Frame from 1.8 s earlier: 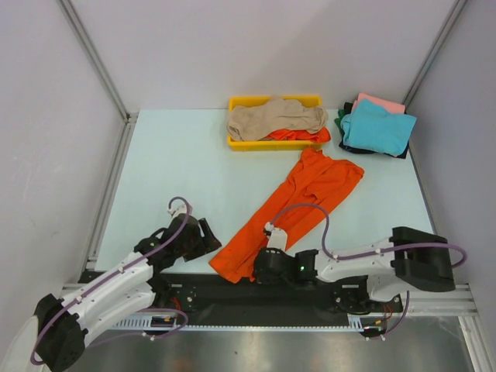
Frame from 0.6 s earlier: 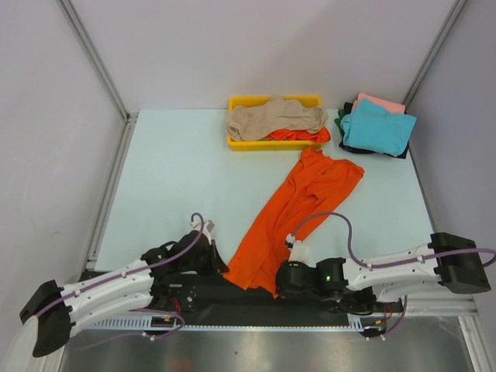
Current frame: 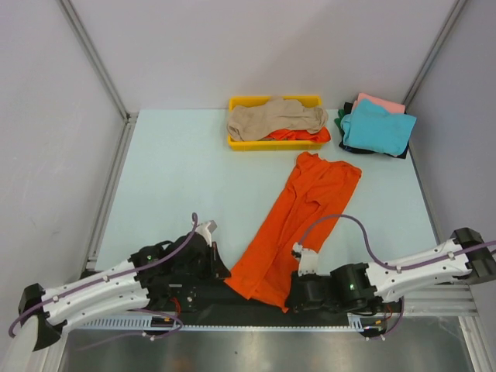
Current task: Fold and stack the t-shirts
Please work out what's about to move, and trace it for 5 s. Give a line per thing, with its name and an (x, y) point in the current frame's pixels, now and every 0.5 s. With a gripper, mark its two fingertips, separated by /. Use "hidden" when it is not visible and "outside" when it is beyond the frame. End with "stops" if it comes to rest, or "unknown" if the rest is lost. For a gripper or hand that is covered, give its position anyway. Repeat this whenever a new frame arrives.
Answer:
orange t-shirt: (296, 226) (298, 228) (299, 229) (303, 225) (306, 222) stops
robot's left gripper: (230, 274)/(230, 274) (227, 297)/(227, 297) (240, 259)/(240, 259) (262, 225)/(262, 225) (273, 213)/(273, 213) (273, 208)/(280, 208) (252, 193)/(268, 193) (222, 204)/(239, 203) (217, 214)/(234, 213) (230, 235)/(245, 236) (238, 239)/(252, 241)
robot's right gripper: (287, 303)/(287, 303) (281, 334)/(281, 334) (282, 292)/(282, 292) (306, 264)/(306, 264) (317, 243)/(317, 243) (312, 239)/(329, 247) (284, 236)/(304, 239) (283, 231)/(302, 235) (302, 205)/(322, 209) (301, 270)/(316, 273) (300, 276)/(315, 280)

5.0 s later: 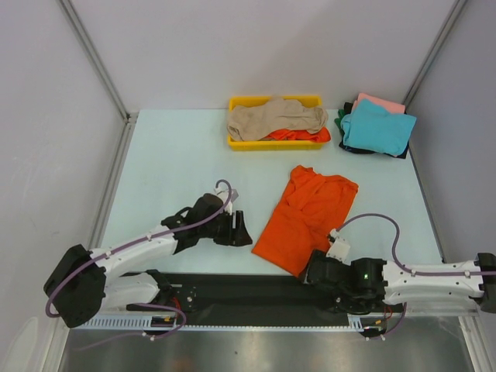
orange t-shirt: (306, 222) (306, 222) (306, 222) (306, 222) (306, 222) (300, 226) (301, 221) (308, 211) (308, 209) stops
robot's left gripper: (238, 240)/(252, 241) (243, 248)/(256, 250) (243, 255)/(257, 257) (249, 255)/(261, 256) (258, 255)/(258, 255) (247, 251)/(247, 251) (249, 238)/(249, 238) (282, 188)/(282, 188) (292, 177)/(292, 177) (299, 170)/(299, 170) (296, 159)/(311, 156)
robot's right gripper: (300, 276)/(315, 280) (304, 274)/(312, 277) (306, 274)/(307, 275) (305, 274)/(307, 275) (305, 274)/(306, 275) (292, 280)/(293, 281) (301, 259)/(302, 259) (328, 223)/(329, 223) (334, 212)/(335, 213) (338, 206)/(339, 207) (344, 187)/(359, 197)

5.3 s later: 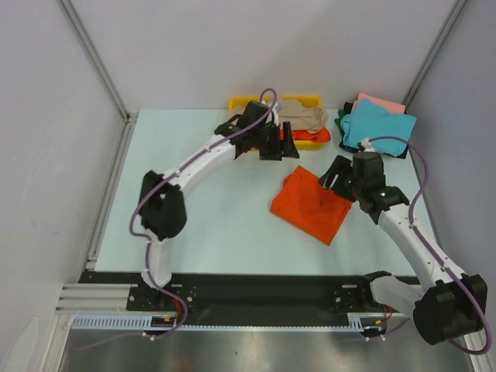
orange t-shirt: (310, 206) (310, 206) (310, 206) (310, 206) (310, 206) (310, 206) (310, 206) (310, 206) (316, 195) (330, 171) (347, 146)
robot's left gripper: (282, 159)/(299, 157) (203, 192)/(226, 194) (170, 203)/(198, 204) (172, 205)/(199, 205) (172, 205)/(199, 205) (170, 204)/(198, 204) (168, 204)/(197, 203) (167, 204)/(196, 203) (168, 204)/(197, 204) (169, 205)/(198, 204) (172, 204)/(201, 204)
robot's right gripper: (320, 180)/(337, 188) (318, 189)/(334, 196) (334, 209)/(355, 222) (338, 209)/(356, 224) (337, 207)/(355, 222) (337, 205)/(355, 219) (337, 200)/(354, 215) (335, 194)/(346, 204) (340, 187)/(340, 187) (344, 148)/(344, 148) (362, 125)/(362, 125)

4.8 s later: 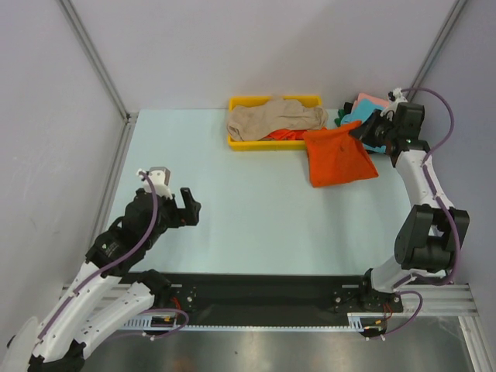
orange t-shirt: (339, 156) (357, 134) (364, 115) (370, 117) (370, 133) (374, 130) (380, 127) (381, 129) (385, 129) stops
robot's right gripper: (353, 133)/(353, 133) (368, 110)/(368, 110) (379, 89)/(379, 89) (395, 92)/(395, 92) (397, 118)/(397, 118) (405, 122)/(405, 122) (420, 109)/(420, 109) (402, 118)/(415, 132) (410, 87)/(428, 105) (345, 103)/(367, 111) (350, 120)/(375, 123)

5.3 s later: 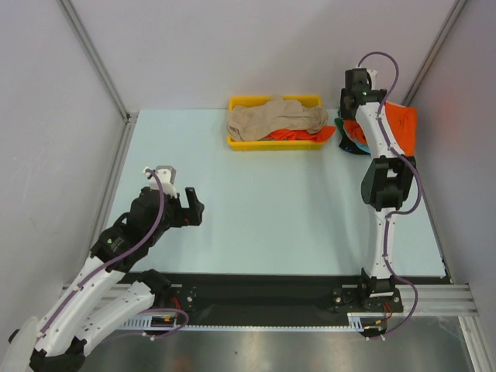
robot's right gripper: (353, 118)/(378, 119) (363, 129)/(367, 129) (388, 120)/(388, 120) (402, 116)/(402, 116) (356, 126)/(356, 126) (348, 123)/(369, 119) (362, 111)/(379, 112) (361, 121)/(369, 121) (362, 122)/(362, 122) (353, 119)/(359, 119) (336, 115)/(359, 116)

